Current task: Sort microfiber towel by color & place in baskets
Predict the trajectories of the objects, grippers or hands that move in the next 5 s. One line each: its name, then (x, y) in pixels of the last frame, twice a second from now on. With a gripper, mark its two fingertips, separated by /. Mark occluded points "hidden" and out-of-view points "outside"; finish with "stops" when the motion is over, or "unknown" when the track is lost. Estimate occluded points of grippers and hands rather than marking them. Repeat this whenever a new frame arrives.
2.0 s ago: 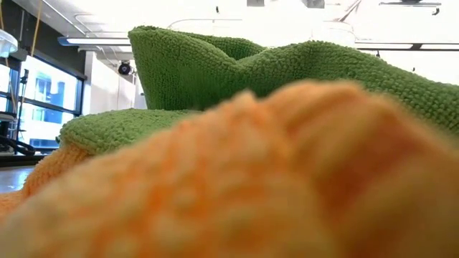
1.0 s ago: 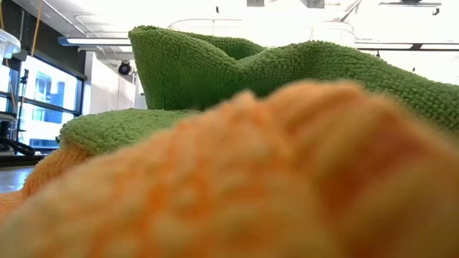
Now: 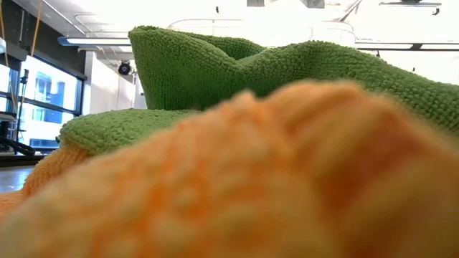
clear plastic bin: (1, 46) (2, 46) (4, 52) (4, 53) stops
robot's left gripper: outside outside outside outside outside outside outside outside (89, 15)/(88, 6) (137, 10)/outside (161, 21)/(162, 13)
robot's right gripper: outside outside outside outside outside outside outside outside (343, 0)/(343, 0) (349, 42)/(349, 42) (324, 97)/(324, 97)

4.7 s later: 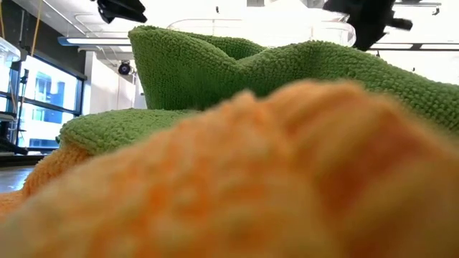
orange microfiber towel: hidden hidden hidden hidden hidden hidden (285, 54) (240, 21) (231, 10) (250, 18) (244, 34)
robot's left gripper: (147, 19)/(145, 11) (166, 24)/(168, 16) (172, 36)/(176, 29) (174, 37)/(177, 30) (174, 37)/(177, 30) (173, 36)/(176, 30) (159, 29)/(160, 22) (137, 10)/(135, 1) (125, 13)/(121, 3) stops
robot's right gripper: (347, 68)/(347, 68) (324, 110)/(324, 110) (321, 142)/(321, 142) (315, 144)/(323, 145) (306, 163)/(316, 165) (304, 139)/(305, 139) (280, 21)/(280, 21) outside outside outside (233, 29)/(233, 29)

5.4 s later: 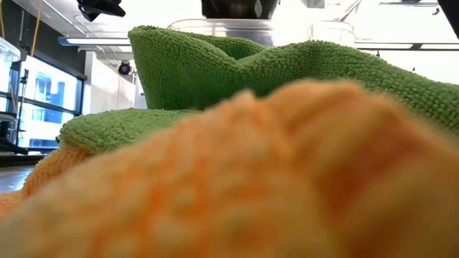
robot's left gripper: (125, 13)/(121, 3) (118, 7)/outside (119, 8)/outside (119, 9)/outside (118, 11)/(114, 1) (123, 14)/(121, 3) (138, 33)/(143, 27) (124, 85)/(133, 84) (101, 122)/(111, 124) (101, 130)/(106, 131) (110, 104)/(110, 104)
robot's right gripper: (235, 89)/(235, 89) (242, 151)/(242, 151) (239, 157)/(242, 157) (231, 106)/(239, 109) (263, 61)/(263, 62) (294, 42)/(295, 43) (307, 60)/(307, 60) (308, 60)/(308, 60) (309, 62)/(309, 62) stops

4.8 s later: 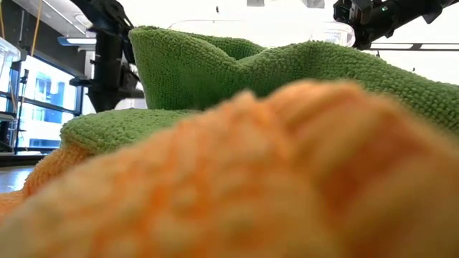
green microfiber towel: hidden (120, 95) (109, 49) (111, 37) (111, 28) (70, 35) (27, 37) (6, 30) hidden hidden hidden
robot's left gripper: (106, 122)/(106, 122) (119, 60)/(119, 60) outside outside outside outside outside outside outside outside outside
robot's right gripper: (310, 63)/(310, 63) (310, 65)/(310, 65) (310, 65)/(310, 65) (309, 68)/(309, 68) (310, 75)/(310, 75) (314, 81)/(314, 81) stops

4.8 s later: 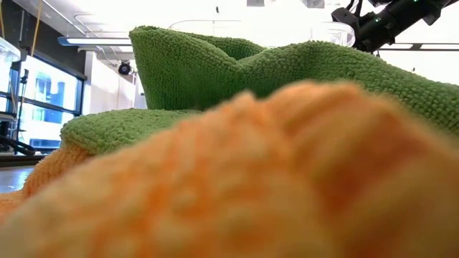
clear plastic bin: (5, 56) (5, 56) (5, 55) (4, 54) (4, 54) (4, 54) (5, 54) (5, 63) (6, 75) (6, 83) (7, 85)
robot's right gripper: (314, 81)/(314, 81) (314, 81)/(314, 81) (317, 84)/(317, 84) (320, 88)/(320, 88) stops

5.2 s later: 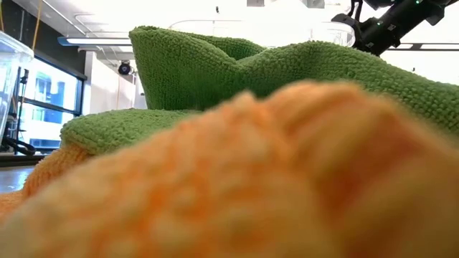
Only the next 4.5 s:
robot's left gripper: outside outside outside (101, 8)/(101, 8) (157, 28)/(157, 28) (177, 37)/(177, 37) (184, 30)/(184, 30) (165, 34)/(165, 34) (142, 52)/(142, 52) (129, 49)/(129, 49)
robot's right gripper: (320, 88)/(320, 88) (318, 88)/(318, 88) (276, 70)/(276, 70) (284, 59)/(285, 60) (359, 54)/(365, 57) (424, 75)/(441, 79) outside outside (402, 46)/(402, 46) outside

